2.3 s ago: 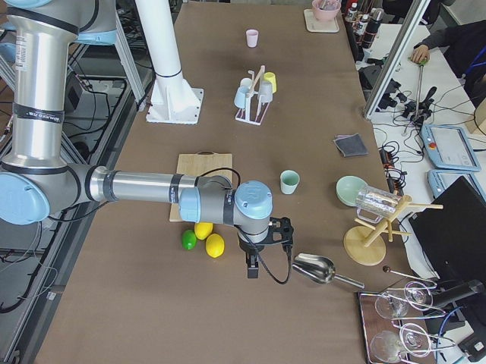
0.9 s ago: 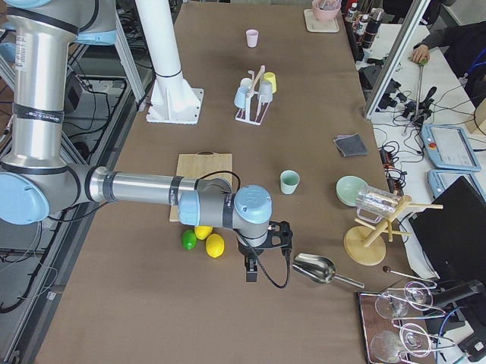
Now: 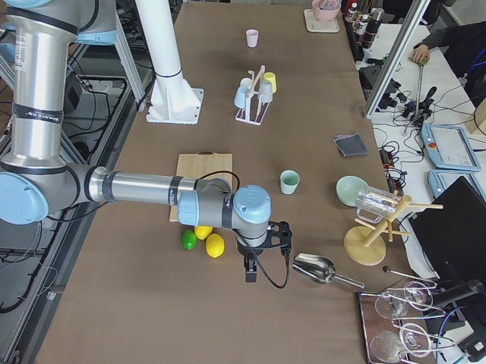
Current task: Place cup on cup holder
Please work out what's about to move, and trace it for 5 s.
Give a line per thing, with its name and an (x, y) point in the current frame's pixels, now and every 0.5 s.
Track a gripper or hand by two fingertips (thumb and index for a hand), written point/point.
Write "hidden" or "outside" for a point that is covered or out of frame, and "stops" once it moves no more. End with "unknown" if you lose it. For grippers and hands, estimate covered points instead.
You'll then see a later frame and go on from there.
robot's left gripper: outside outside outside outside outside outside outside outside outside/(263, 3) (269, 10)/(262, 17) (268, 16)/(260, 23)
robot's right gripper: (250, 248)/(251, 276) (250, 249)/(251, 277) (249, 249)/(250, 277) (249, 249)/(250, 277) (249, 250)/(250, 278) (249, 251)/(249, 279) (248, 252)/(248, 281) (248, 252)/(249, 280) (256, 250)/(258, 278) (275, 234)/(279, 260) (287, 207)/(292, 229)

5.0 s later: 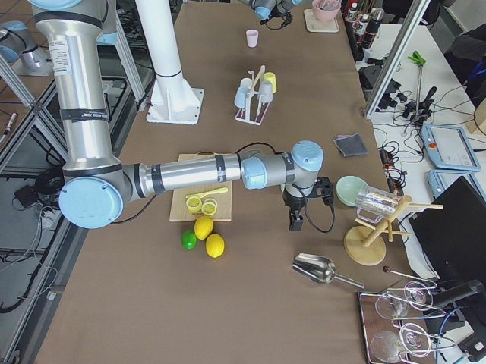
robot's left gripper: (268, 16)/(260, 24) (270, 20)/(261, 27) (266, 26)/(259, 32) (262, 33)/(256, 39) (260, 34)/(253, 40) (257, 36)/(248, 41) (256, 34)/(247, 40) (256, 34)/(246, 39) (254, 33)/(246, 38) (253, 27)/(246, 31) (249, 28)/(241, 31)
robot's right gripper: (287, 206)/(292, 229) (283, 174)/(291, 194) (284, 161)/(292, 179) (302, 154)/(308, 172) (307, 152)/(316, 168) (308, 154)/(322, 168) (298, 160)/(312, 173) (291, 166)/(306, 179) (284, 169)/(300, 181) (283, 174)/(299, 185) (279, 180)/(296, 191)

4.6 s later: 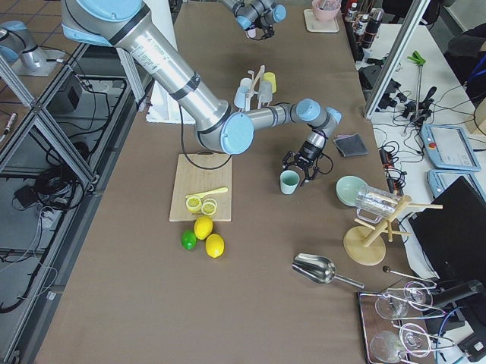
mint green cup: (289, 182) (289, 182) (292, 177) (297, 169) (302, 161) (301, 148) (299, 135) (298, 124) hidden hidden hidden
pink cup: (251, 31) (251, 32) (251, 34) (251, 36) (251, 38) (249, 44) (246, 50) (244, 56) (247, 59) (250, 62) (251, 67)
robot's left gripper: (252, 26)/(244, 29) (250, 30)/(242, 32) (256, 36)/(247, 38) (263, 34)/(253, 36) (256, 38)/(246, 41) (248, 43)/(239, 47) (246, 49)/(236, 54) (250, 57)/(241, 62) (255, 60)/(246, 65) (255, 63)/(246, 68) (255, 66)/(246, 71)
robot's right gripper: (282, 175)/(299, 186) (278, 181)/(295, 191) (276, 184)/(293, 194) (283, 187)/(296, 195) (291, 165)/(304, 175) (295, 136)/(309, 145) (294, 125)/(307, 135) (295, 115)/(306, 124) (292, 96)/(304, 104) (281, 75)/(293, 84) (272, 64)/(285, 71)

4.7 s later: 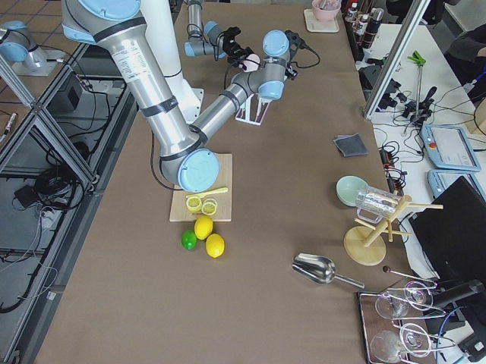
pink cup: (251, 64) (250, 70) (249, 75) stops
robot's left gripper: (255, 64)/(246, 69) (254, 67)/(245, 72) (255, 66)/(244, 73) (258, 63)/(246, 70) (261, 56)/(249, 60) (272, 40)/(265, 46) (271, 10)/(270, 16) outside outside outside outside
robot's right gripper: (277, 68)/(289, 77) (271, 64)/(284, 71) (273, 68)/(286, 73) (268, 67)/(280, 73) (269, 72)/(281, 78) (269, 74)/(280, 81) (268, 77)/(279, 83) (266, 79)/(278, 85) (264, 79)/(277, 86) (263, 75)/(279, 84) (283, 69)/(300, 79)

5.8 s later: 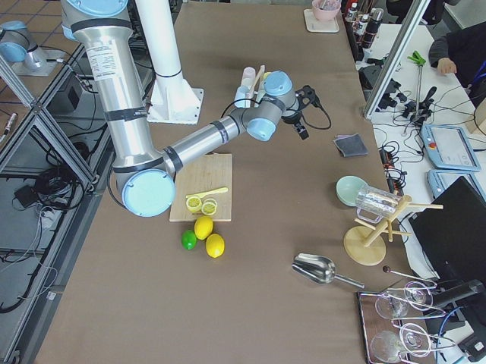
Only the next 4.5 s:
human hand: (455, 72)/(446, 74) (457, 75)/(449, 77) (460, 78)/(452, 80) (461, 80)/(454, 82) (459, 80)/(452, 81) (457, 80)/(450, 81) (456, 80)/(450, 81) (456, 80)/(450, 81) (436, 70)/(427, 72) (425, 65)/(416, 67)
robot's right gripper: (293, 123)/(304, 139) (291, 160)/(292, 180) (272, 193)/(272, 214) (258, 227)/(258, 252) (256, 238)/(255, 263) stops

